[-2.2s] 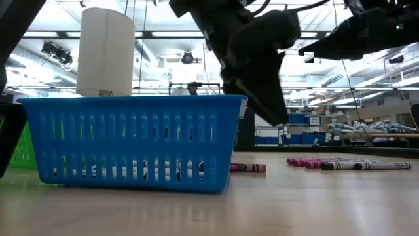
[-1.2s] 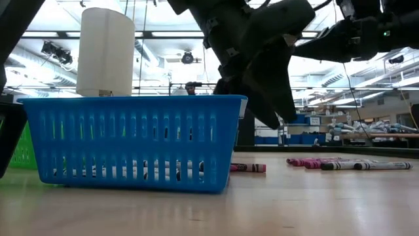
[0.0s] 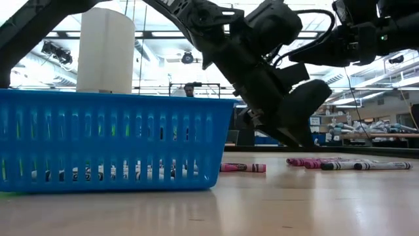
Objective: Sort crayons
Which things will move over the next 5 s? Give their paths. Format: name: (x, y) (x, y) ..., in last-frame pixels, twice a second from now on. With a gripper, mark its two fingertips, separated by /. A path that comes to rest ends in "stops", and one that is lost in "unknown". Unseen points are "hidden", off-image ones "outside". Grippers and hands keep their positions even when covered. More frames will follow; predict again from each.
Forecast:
pink crayon: (310, 161) (304, 161) (279, 151) (254, 140) (225, 118) (122, 64) (7, 46) hidden hidden hidden hidden
robot's left gripper: (297, 147)/(312, 148) (297, 160)/(312, 162) (281, 169)/(292, 172) (271, 164)/(271, 164) (232, 121)/(232, 121) (145, 54)/(145, 53) outside outside (102, 30)/(101, 28) (164, 95)/(168, 98) (187, 130)/(188, 130)

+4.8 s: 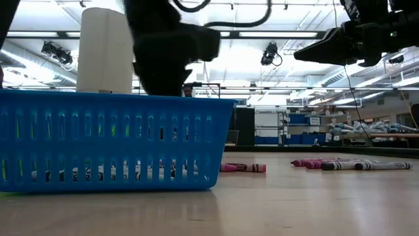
blue plastic basket: (113, 141) (113, 141) (113, 142) (113, 142) (108, 142) (102, 142) stops
robot's left gripper: (175, 128)/(178, 130) (210, 121)/(212, 119) (241, 145)/(245, 146) (267, 135)/(274, 134) (263, 151)/(267, 154) (268, 147)/(269, 150) (278, 141)/(263, 150) (252, 114)/(246, 116) (248, 134)/(243, 137) (246, 120)/(242, 122) (224, 111)/(221, 113)
robot's right gripper: (295, 57)/(294, 56) (295, 57)/(294, 56) (295, 56)/(294, 55) (294, 54)/(294, 54) (295, 55)/(294, 54) (295, 54)/(294, 54) (295, 55)/(294, 54) (314, 91)/(311, 91) (342, 145)/(338, 144) (341, 154)/(334, 152) (342, 163)/(334, 161)

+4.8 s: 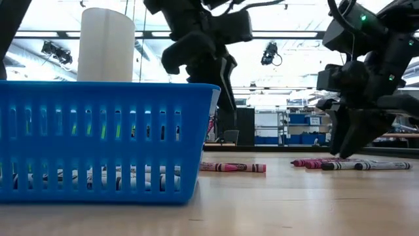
black crayon with grey wrapper: (342, 161) (337, 161) (321, 159) (300, 130) (289, 119) (281, 113) (263, 106) (203, 78) (134, 61) (126, 128) (131, 180)
robot's left gripper: (235, 111)/(231, 113) (223, 109)/(223, 109) (238, 117)/(242, 117) (253, 119)/(259, 120) (263, 112)/(271, 112) (266, 112)/(269, 111) (250, 121)/(251, 121) (195, 68)/(196, 65) (105, 38)/(105, 32) (101, 103)/(101, 95) (149, 78)/(154, 58)
robot's right gripper: (341, 158)/(333, 155) (334, 164)/(328, 161) (326, 160)/(326, 160) (307, 134)/(306, 134) (294, 122)/(293, 122) (291, 117)/(290, 117) (298, 120)/(295, 121) (299, 118)/(295, 118) (286, 105)/(282, 104) (283, 102)/(280, 102) (284, 102)/(280, 102)

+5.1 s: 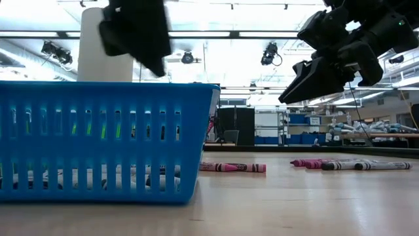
pink crayon: (318, 162) (318, 162) (318, 162) (318, 162) (318, 162) (318, 162) (318, 162) (316, 162) (305, 127) (296, 98) (292, 88)
black crayon with grey wrapper: (352, 166) (352, 166) (352, 166) (352, 166) (352, 166) (358, 167) (364, 167) (371, 168) stops
black crayon with grey wrapper: (383, 166) (383, 166) (383, 166) (383, 166) (383, 166) (392, 167) (402, 169) (413, 170) hidden hidden hidden
robot's left gripper: (164, 74)/(169, 54) (231, 31)/(238, 4) (240, 41)/(250, 26) (258, 69)/(264, 69) (254, 97)/(257, 103) (264, 74)/(272, 76) (265, 73)/(272, 75) (265, 73)/(272, 75) (264, 74)/(272, 74) (259, 74)/(271, 72) (261, 72)/(276, 68)
robot's right gripper: (284, 101)/(280, 101) (290, 100)/(284, 101) (303, 119)/(295, 119) (316, 130)/(308, 129) (325, 132)/(316, 131) (320, 149)/(310, 145) (323, 164)/(312, 160) (318, 164)/(312, 162) (314, 153)/(313, 153) (307, 98)/(306, 99) (302, 85)/(300, 85)

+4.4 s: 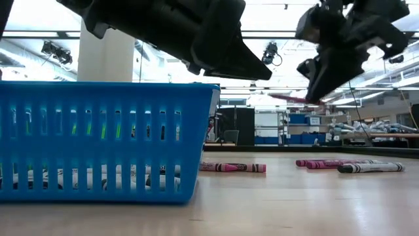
pink crayon: (297, 100) (293, 90) (289, 80) (285, 70) (227, 50) (149, 5) hidden hidden hidden hidden hidden
robot's left gripper: (260, 75)/(270, 73) (260, 73)/(276, 69) (269, 70)/(279, 65) (274, 65)/(275, 64) (229, 46)/(229, 44) outside outside outside outside outside outside
robot's right gripper: (309, 104)/(307, 104) (302, 85)/(301, 86) (294, 75)/(293, 75) (292, 73)/(290, 74) (302, 88)/(294, 91) (292, 86)/(285, 87) (287, 82)/(281, 82) (286, 80)/(279, 80) stops

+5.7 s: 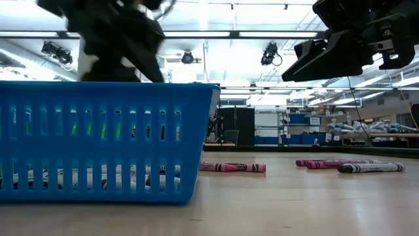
pink crayon: (326, 163) (326, 163) (326, 163) (326, 163) (326, 163) (326, 163) (326, 163) (326, 163) (326, 163) (305, 147) (269, 122)
robot's left gripper: (152, 99)/(161, 82) (213, 112)/(223, 102) (255, 125)/(265, 119) (269, 138)/(278, 134) (274, 142)/(279, 144) (269, 141)/(275, 144) (295, 141)/(305, 143) (305, 153)/(317, 155) (298, 165)/(308, 168) (293, 169)/(293, 169) (250, 128)/(250, 128)
robot's right gripper: (291, 79)/(283, 79) (293, 82)/(284, 82) (304, 102)/(298, 99) (309, 95)/(303, 93) (312, 98)/(305, 96) (310, 96)/(304, 94) (319, 109)/(313, 106) stops

